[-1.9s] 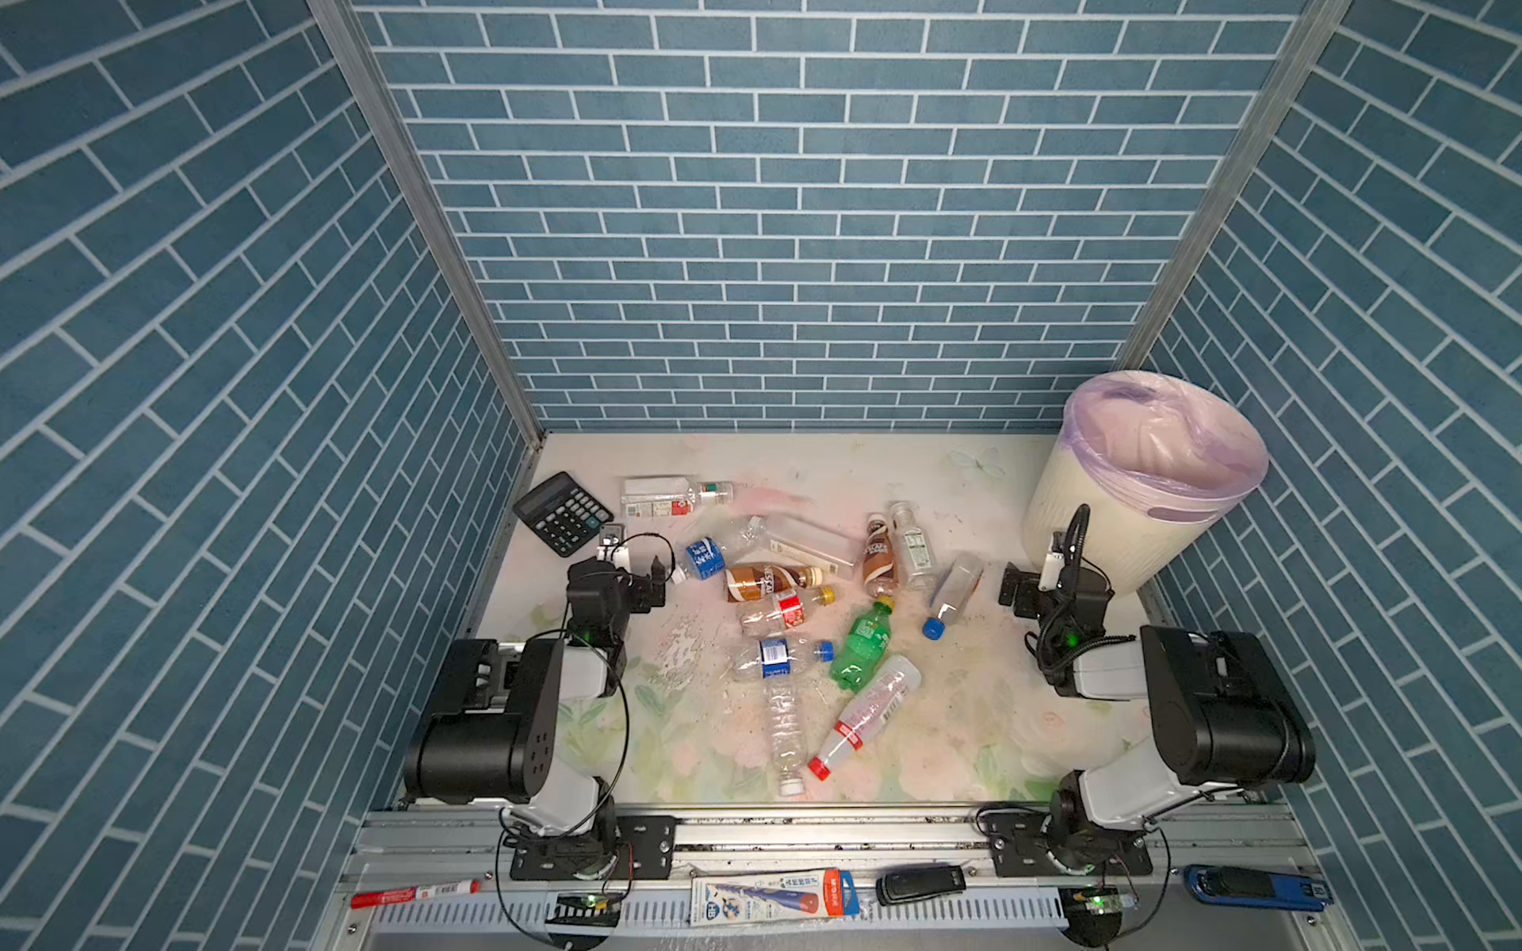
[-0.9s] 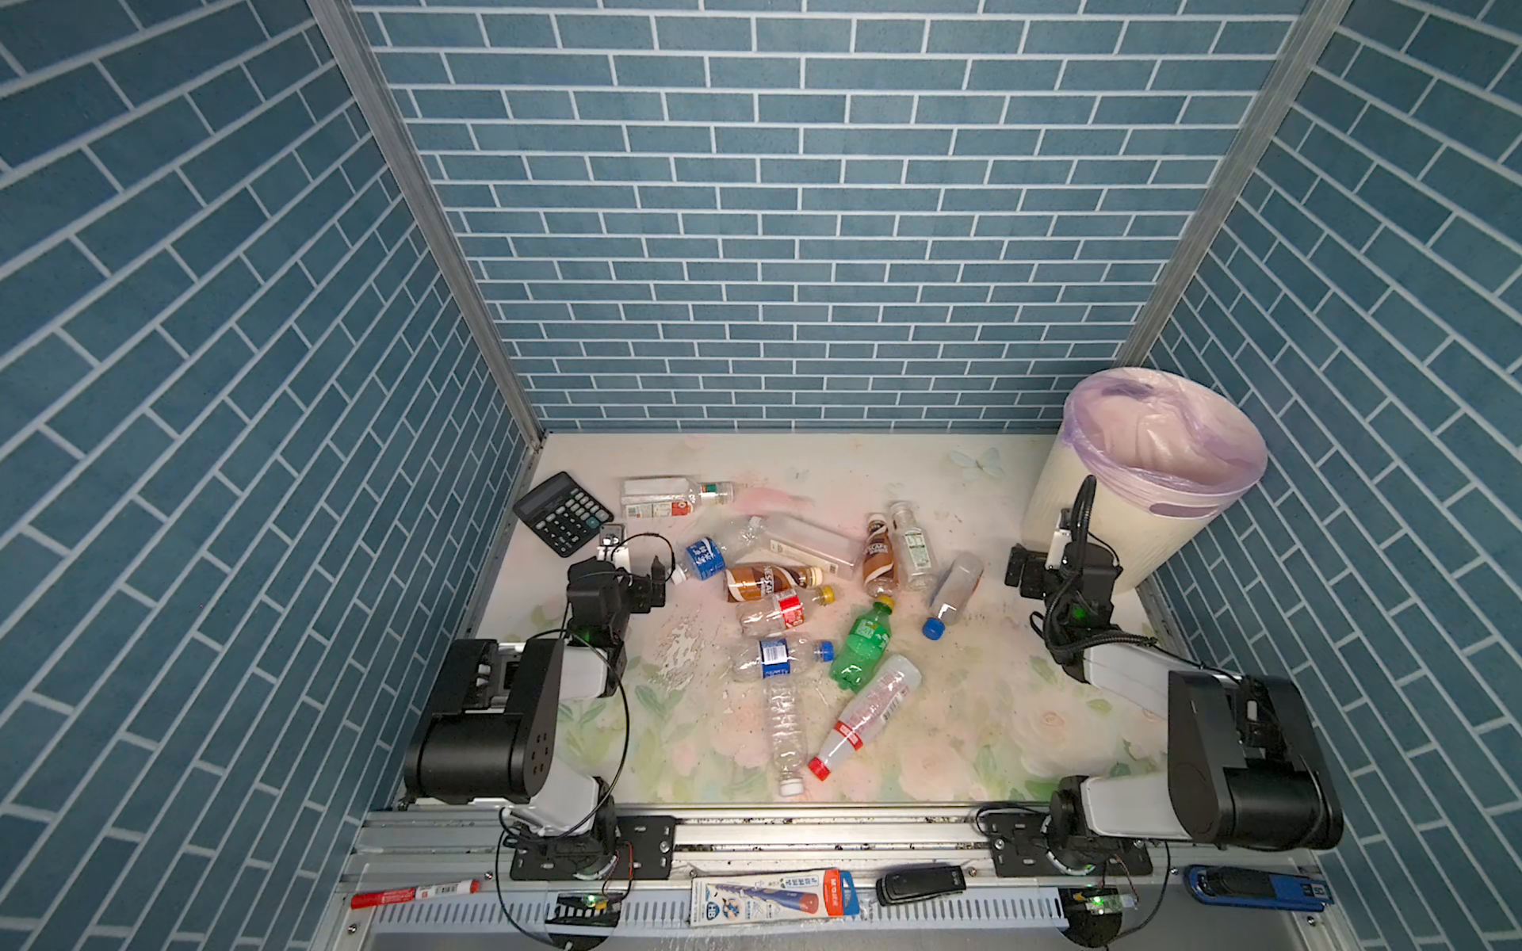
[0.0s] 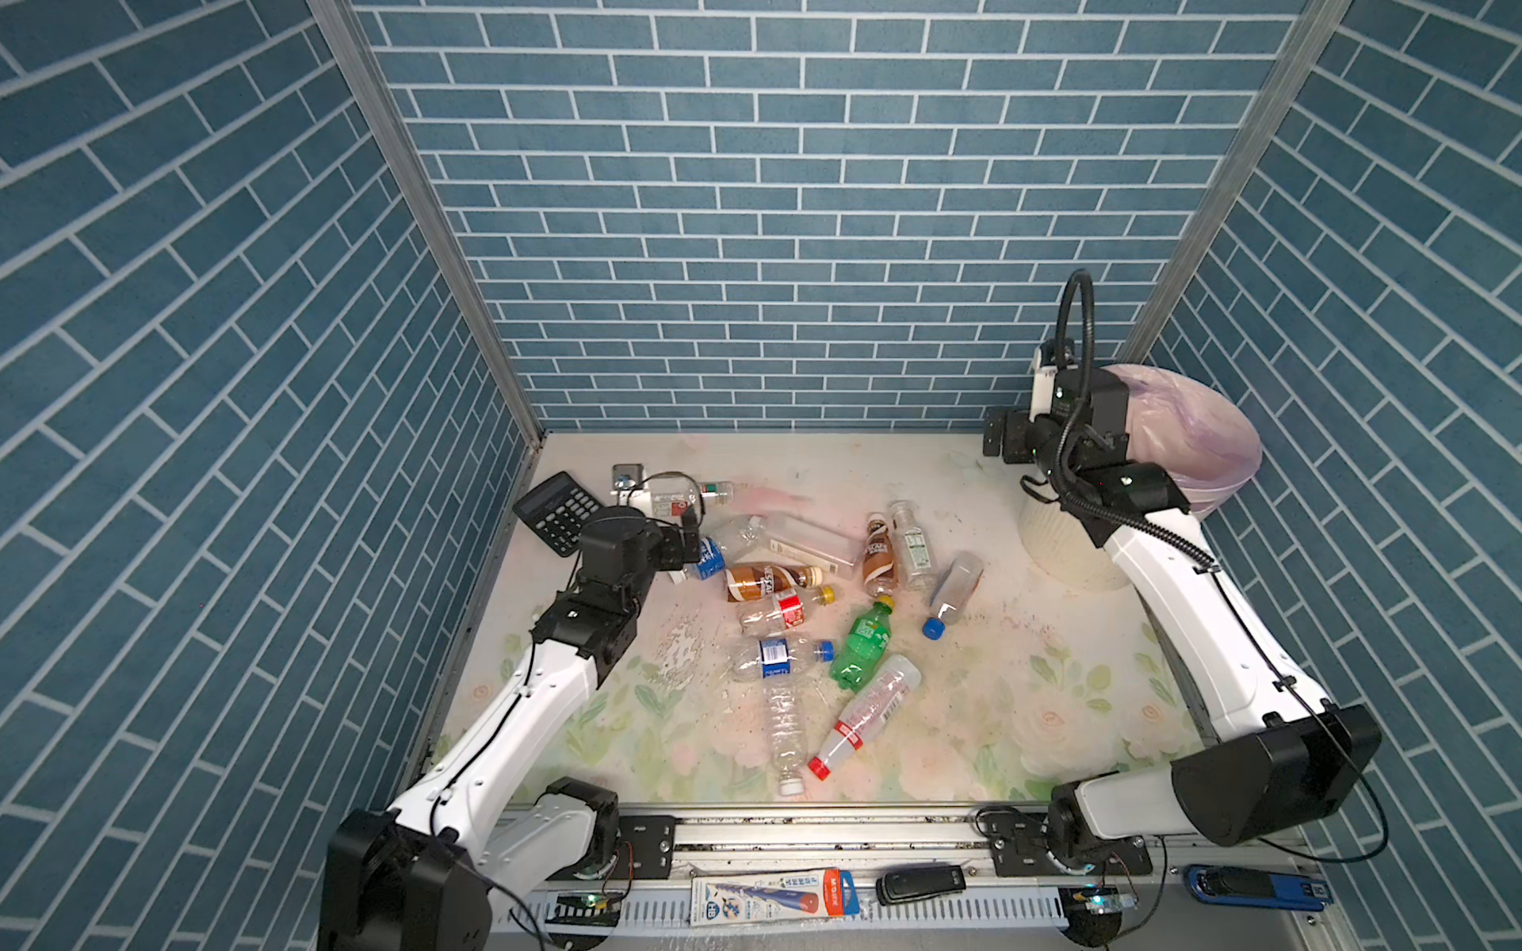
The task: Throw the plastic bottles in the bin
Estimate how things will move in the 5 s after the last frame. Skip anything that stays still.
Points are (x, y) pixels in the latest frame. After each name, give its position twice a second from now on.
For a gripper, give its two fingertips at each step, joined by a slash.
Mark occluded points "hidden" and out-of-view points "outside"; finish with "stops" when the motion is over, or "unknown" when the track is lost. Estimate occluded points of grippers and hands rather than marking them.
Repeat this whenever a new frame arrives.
cream bin with purple liner: (1137, 473) (1137, 485) (1135, 485) (1108, 473) (1020, 419) (967, 392) (915, 392) (869, 390) (856, 398) (854, 412) (847, 418)
robot's left gripper: (629, 509)/(694, 509) (781, 431)/(838, 465) (811, 417)/(863, 455) (800, 433)/(853, 469) (788, 444)/(843, 477) (780, 459)/(835, 491) (773, 460)/(829, 490) (759, 462)/(816, 490) (736, 460)/(797, 484) (722, 460)/(785, 482) (713, 462)/(776, 480)
robot's right gripper: (993, 412)/(1065, 408) (1059, 396)/(1120, 397) (1047, 424)/(1070, 424) (1024, 418)/(1028, 418) (953, 384)/(956, 384) (889, 374)/(893, 373) (837, 384)/(840, 382) (798, 392)/(801, 390) (784, 409)/(787, 407) (787, 425)/(790, 424) (784, 432)/(792, 427)

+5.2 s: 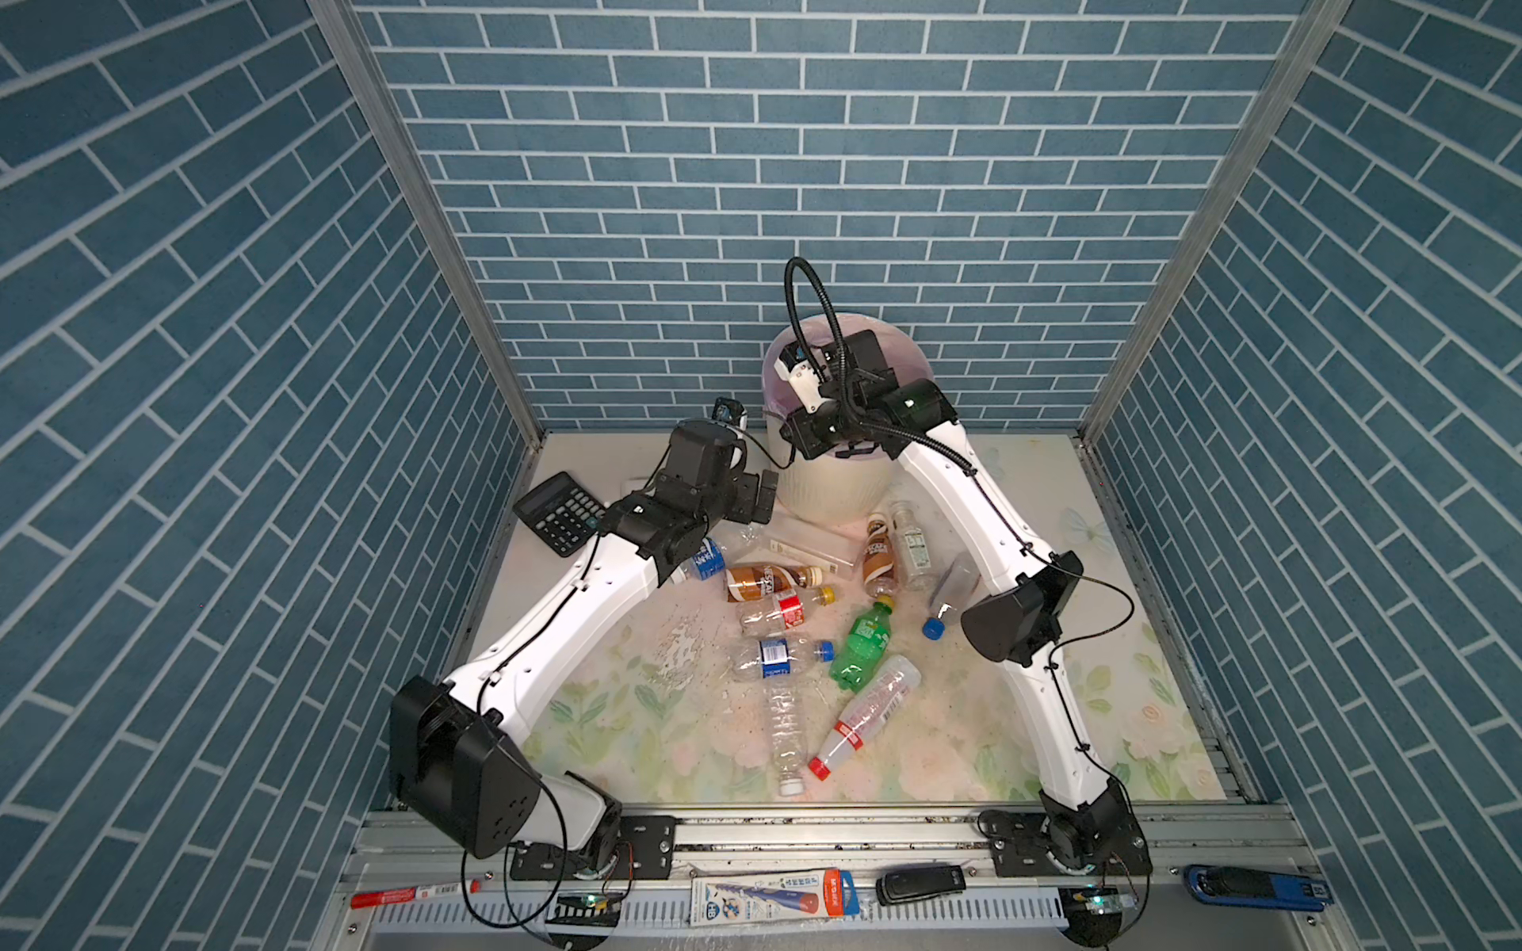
cream bin with purple liner: (844, 418) (825, 421) stops
robot's left gripper: (706, 465)/(769, 479) (690, 477)/(753, 480) (677, 491)/(737, 484) (676, 493)/(737, 485) (663, 503)/(724, 491) (681, 543)/(736, 524) (712, 588)/(765, 574) (783, 579)/(834, 585) (834, 573)/(885, 591) (852, 568)/(903, 589) (852, 565)/(903, 586)
robot's right gripper: (781, 434)/(794, 426) (774, 435)/(802, 419) (771, 433)/(808, 413) (767, 418)/(807, 397) (824, 379)/(885, 350) (918, 468)/(987, 453) (937, 558)/(1003, 560) (939, 587)/(998, 596) (936, 587)/(983, 597) (942, 586)/(978, 596) (950, 595)/(978, 603)

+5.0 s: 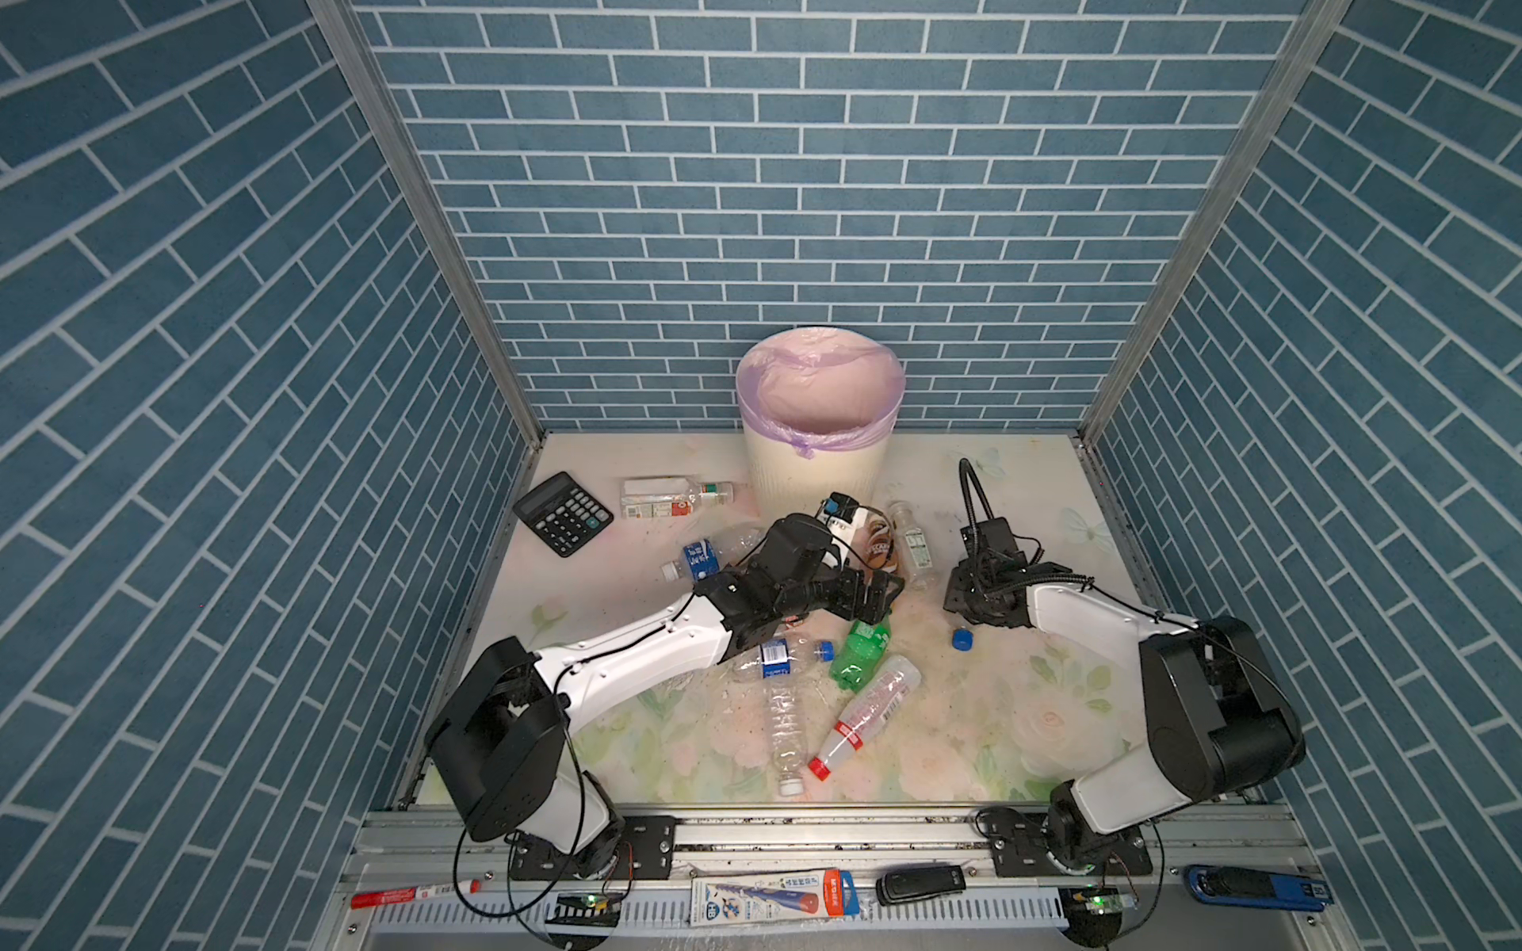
small clear bottle with blue cap: (968, 602) (977, 497) (993, 324) (982, 247) hidden hidden hidden hidden hidden hidden hidden
robot's left gripper: (852, 564)/(903, 585) (860, 495)/(918, 517) (803, 405)/(864, 414) (768, 402)/(825, 405) (750, 418)/(808, 420) (742, 447)/(799, 449) (718, 540)/(778, 535) (729, 609)/(791, 606) (732, 656)/(795, 651) (742, 678)/(804, 674) (747, 687)/(805, 684)
robot's right gripper: (951, 594)/(979, 603) (961, 491)/(989, 499) (986, 314)/(1014, 318) (877, 267)/(915, 273) (837, 309)/(889, 314) (863, 342)/(919, 343) (913, 428)/(974, 424) (925, 549)/(984, 544) (936, 591)/(995, 589) stops

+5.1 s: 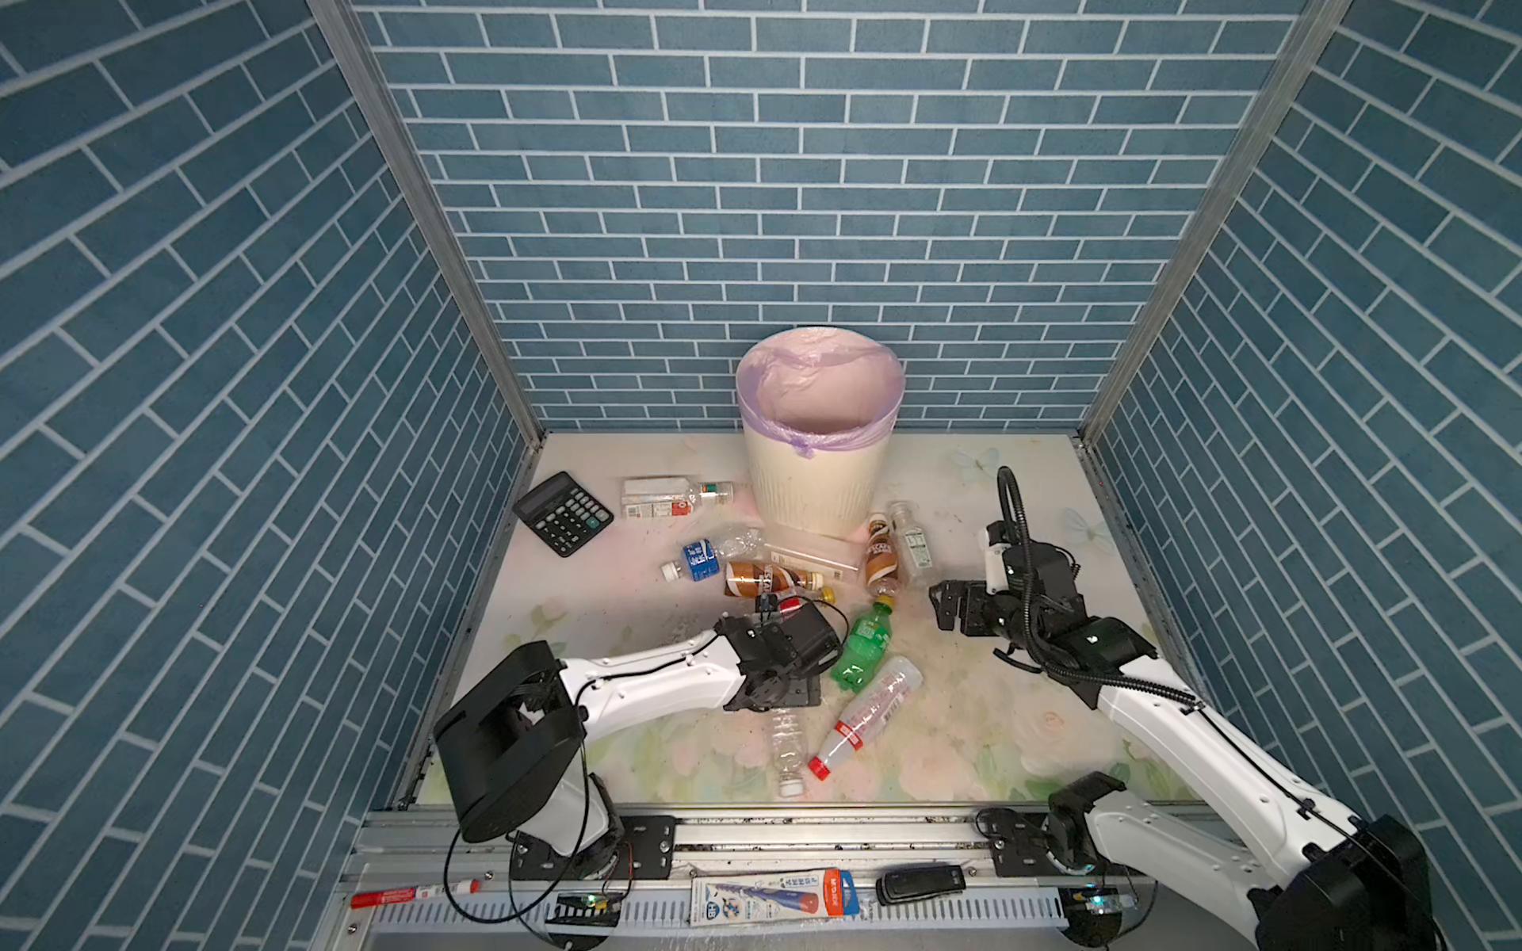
clear bottle with white cap: (785, 732) (783, 734) (779, 727) (774, 714) (761, 623) (764, 493) (808, 420) (824, 407) (831, 405) (853, 374) (899, 305)
robot's left gripper: (749, 689)/(806, 687) (756, 695)/(804, 693) (759, 695)/(797, 693) (756, 676)/(793, 673) (744, 580)/(780, 572) (727, 438)/(762, 427) (788, 360)/(819, 348) (805, 362)/(834, 349) (808, 361)/(837, 347) (781, 359)/(833, 333) (741, 352)/(797, 329)
robot's right gripper: (931, 592)/(989, 593) (931, 594)/(989, 595) (932, 594)/(989, 595) (929, 596)/(986, 597) (914, 534)/(971, 534) (875, 456)/(926, 454) (840, 404)/(881, 398) (823, 404)/(859, 397) (819, 399)/(842, 395) (834, 393)/(853, 391) (893, 308)/(917, 304)

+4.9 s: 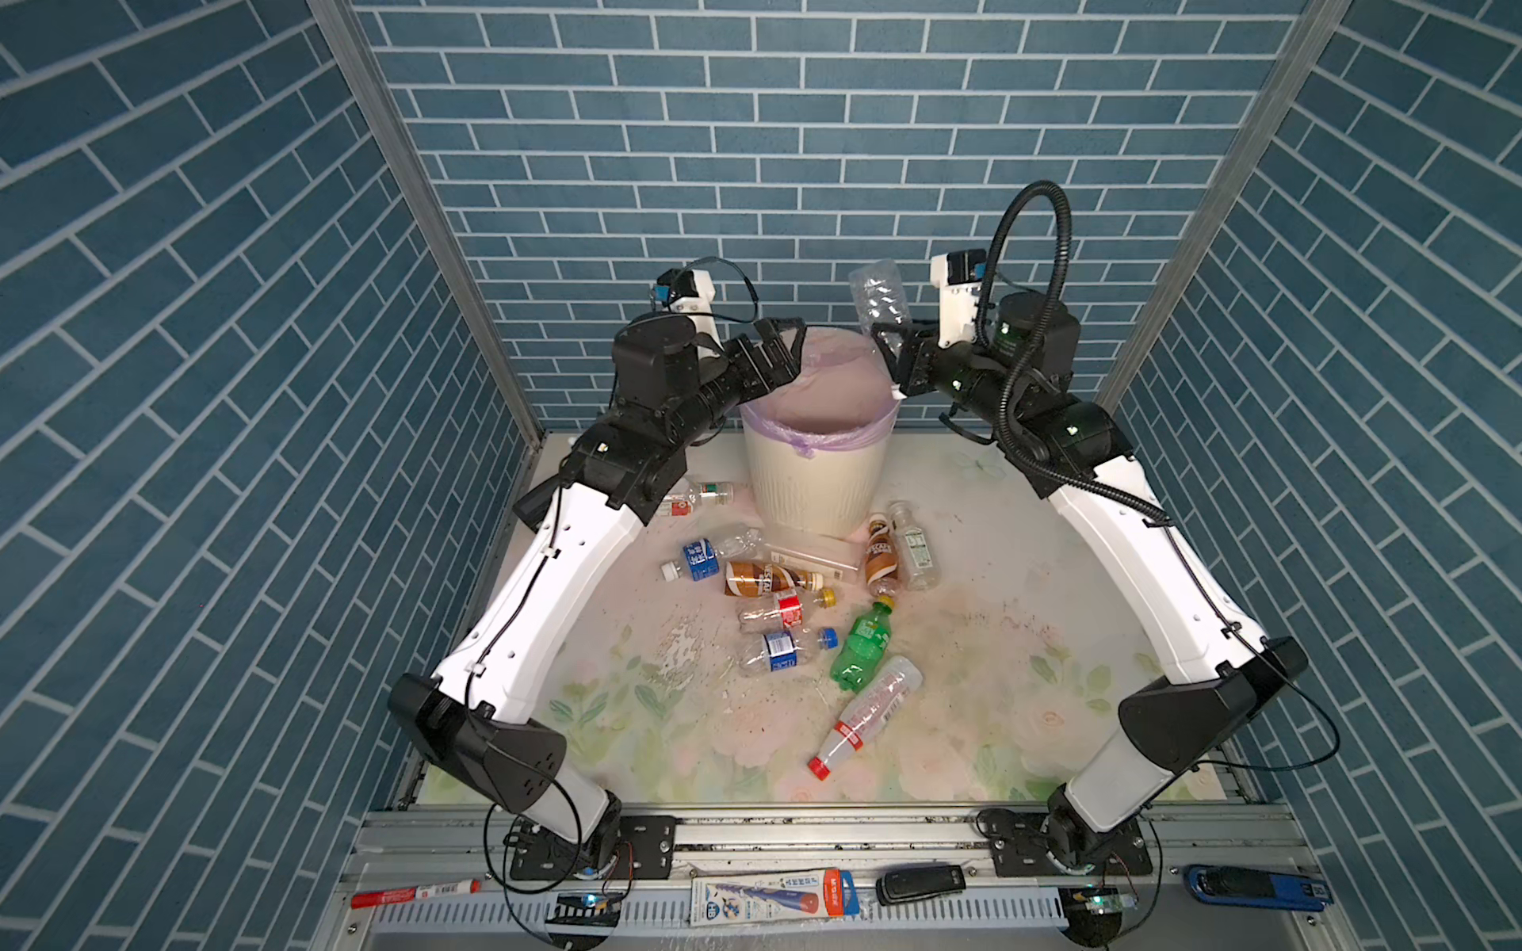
clear bottle with white cap: (885, 323) (937, 254) hidden hidden hidden hidden hidden hidden hidden hidden hidden
robot's left gripper: (747, 349)/(801, 325) (736, 366)/(792, 345) (730, 371)/(785, 350) (733, 385)/(787, 364) (768, 415)/(827, 409) (819, 520)/(880, 536) (831, 602)/(890, 628) (846, 652)/(902, 682) (840, 681)/(890, 707) (844, 694)/(888, 716) (847, 700)/(884, 718)
robot's right gripper: (875, 327)/(898, 323) (874, 257)/(913, 255) (837, 308)/(896, 304) (849, 319)/(910, 315) (902, 355)/(968, 352) (967, 444)/(1032, 453) (971, 509)/(1033, 523) (973, 533)/(1033, 550) (974, 546)/(1035, 563) (971, 556)/(1030, 574) (973, 558)/(1031, 576)

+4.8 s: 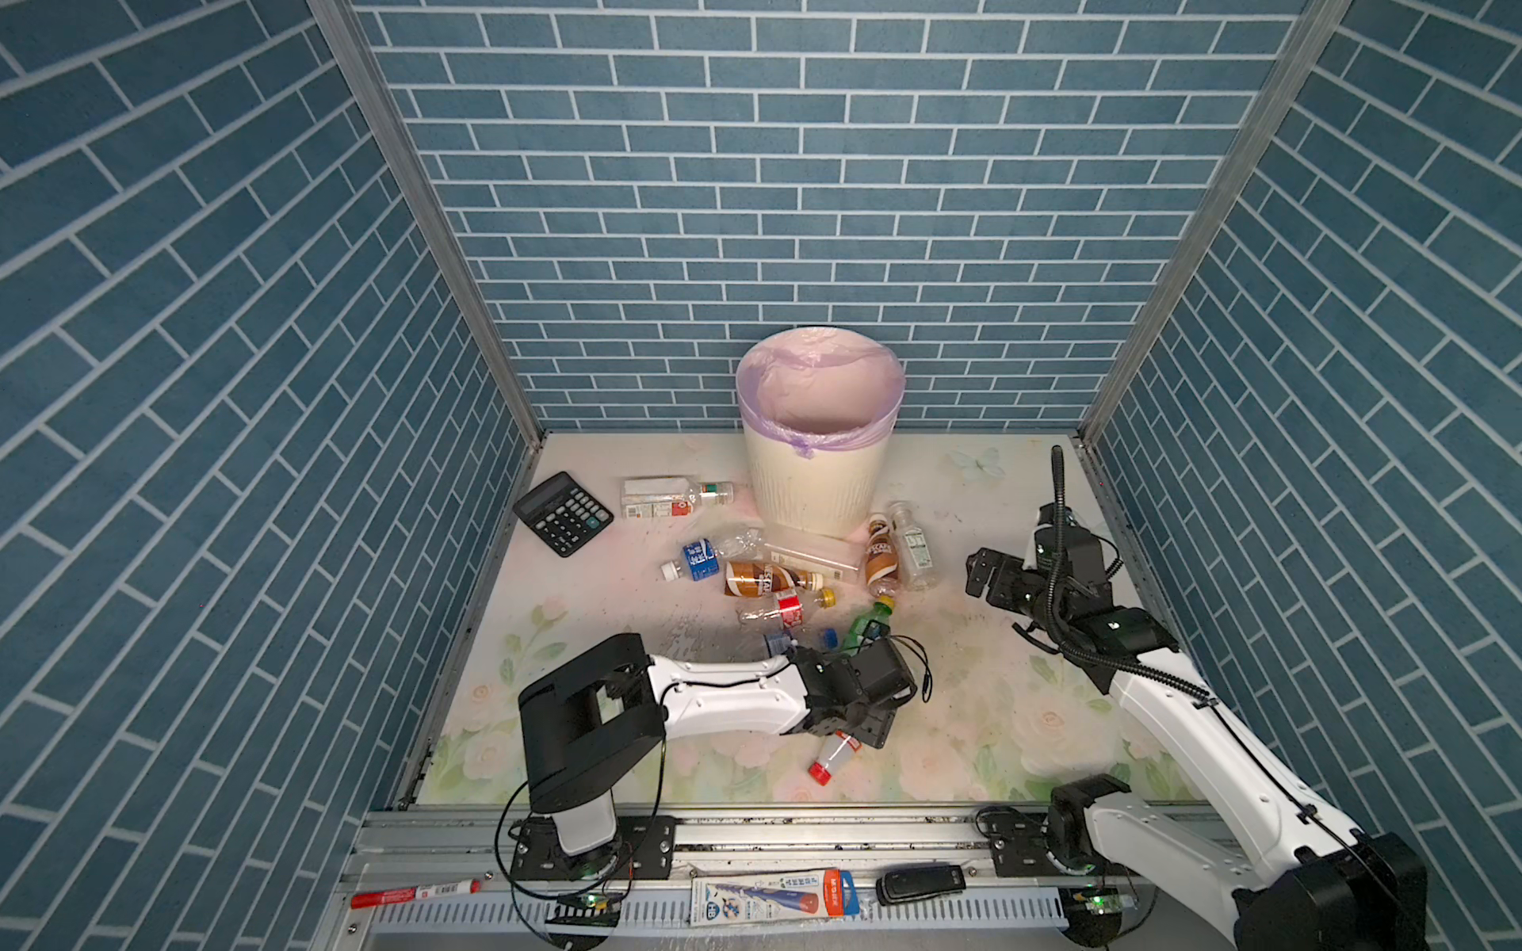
clear bottle with red cap: (863, 720) (854, 718) (846, 703) (846, 655) (849, 594) (877, 573) (892, 563) (896, 560) (899, 554) (899, 553) (906, 537)
robot's left gripper: (845, 700)/(885, 720) (840, 699)/(873, 715) (834, 684)/(864, 700) (829, 651)/(860, 665) (841, 582)/(872, 591) (876, 558)/(907, 567) (884, 557)/(914, 565) (890, 549)/(920, 558) (892, 546)/(922, 554) (888, 546)/(922, 556) (868, 537)/(920, 552)
robot's right gripper: (971, 560)/(1029, 578) (973, 561)/(1031, 579) (972, 561)/(1029, 579) (966, 561)/(1021, 581) (948, 526)/(997, 548) (933, 502)/(972, 528) (922, 493)/(950, 519) (913, 490)/(932, 511) (903, 497)/(919, 514) (903, 500)/(918, 515) (910, 478)/(928, 490)

